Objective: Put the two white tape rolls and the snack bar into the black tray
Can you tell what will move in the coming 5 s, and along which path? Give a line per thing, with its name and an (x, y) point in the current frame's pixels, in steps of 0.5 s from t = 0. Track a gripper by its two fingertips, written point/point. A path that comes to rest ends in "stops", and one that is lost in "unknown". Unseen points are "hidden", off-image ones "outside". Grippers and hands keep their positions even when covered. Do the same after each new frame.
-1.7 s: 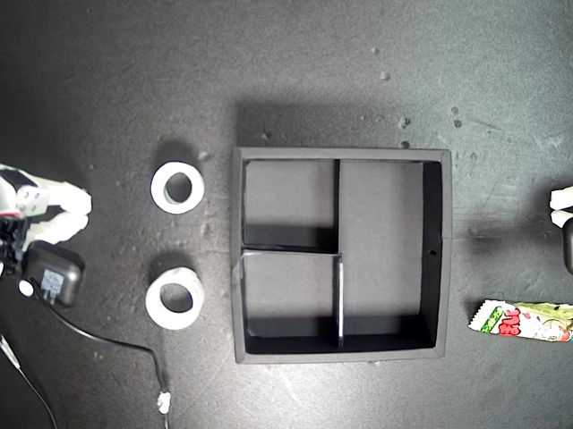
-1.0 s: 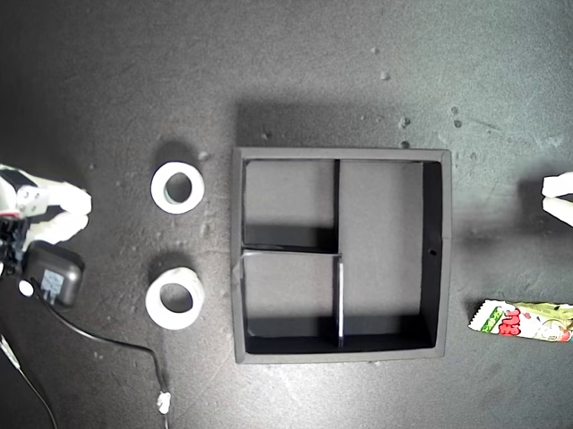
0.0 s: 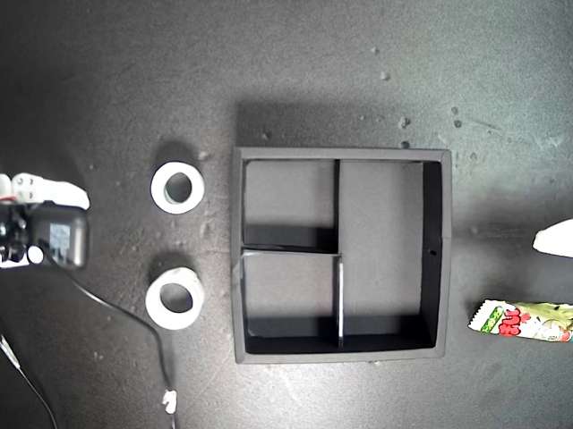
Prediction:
white tape roll: (177, 188) (177, 188) (177, 188) (177, 188) (173, 189) (163, 177) (164, 171) (165, 168) (171, 174) (187, 187) (207, 204)
snack bar in green wrapper: (546, 322) (546, 322) (546, 322) (546, 322) (546, 322) (546, 322) (546, 322) (546, 322) (548, 328) (546, 323) (540, 196)
robot's left gripper: (73, 214)/(73, 213) (105, 214)/(105, 214) (145, 193)/(147, 172) (160, 208)/(172, 185) (159, 219)/(170, 198) (162, 194)/(163, 191) (164, 189)/(165, 186) (165, 187)/(166, 184) (167, 190)/(168, 187) (185, 207)/(186, 204) (209, 226)/(211, 224)
robot's right gripper: (523, 245)/(523, 245) (551, 268)/(552, 268) (558, 257)/(558, 257) (546, 214)/(546, 213) (548, 210)/(548, 210) outside outside (561, 367)/(553, 331) (560, 344)/(546, 307) (551, 326)/(549, 321) (525, 203)/(525, 198)

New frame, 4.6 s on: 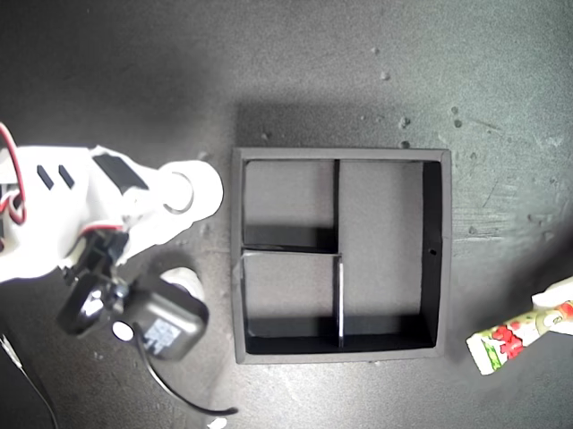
white tape roll: (191, 190) (211, 207) (228, 240) (244, 273) (263, 299) (281, 299) (288, 301) stops
white tape roll: (176, 298) (176, 298) hidden hidden hidden (176, 298) (176, 298) (176, 298) (176, 298) (168, 292) (215, 260)
snack bar in green wrapper: (545, 321) (539, 165) (507, 199) (476, 232) (446, 243) (432, 249) (413, 246) (390, 238) stops
robot's left gripper: (189, 207)/(190, 205) (210, 225)/(211, 223) (209, 227)/(210, 224) (259, 270)/(261, 267) (275, 328)/(277, 325) (279, 315)/(281, 312) (262, 309)/(279, 284) (131, 277)/(133, 246) (176, 337)/(183, 306) (167, 311)/(167, 305) (168, 255)/(168, 252)
robot's right gripper: (544, 319)/(542, 315) (528, 174)/(529, 169) (537, 162)/(538, 157) (505, 260)/(505, 260) (431, 249)/(429, 248) (427, 251)/(424, 250) (411, 271)/(407, 270) (436, 297)/(386, 297) outside outside outside

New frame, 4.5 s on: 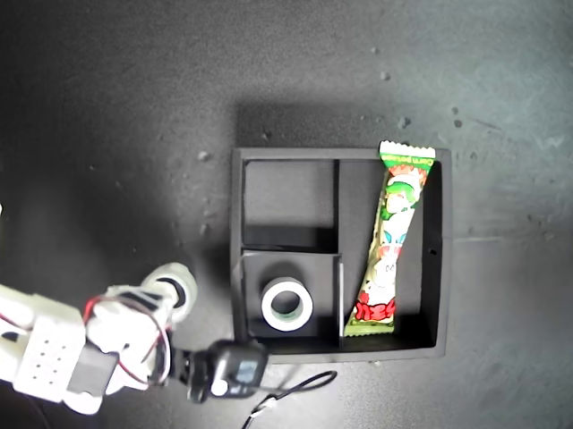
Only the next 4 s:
white tape roll: (168, 292) (215, 260) (261, 227) (289, 215) stops
robot's left gripper: (167, 311)/(167, 305) (168, 255)/(168, 252) (255, 243)/(256, 241) (274, 237)/(275, 235) (250, 225)/(265, 201) (99, 164)/(100, 163) (100, 202)/(101, 198) (72, 208)/(73, 202) (72, 208)/(73, 202)
robot's right gripper: outside outside (534, 217)/(534, 217) (534, 247)/(534, 247) (569, 254)/(569, 254) (565, 218)/(565, 218) (565, 218)/(565, 218) (565, 213)/(565, 213) (565, 213)/(565, 213)

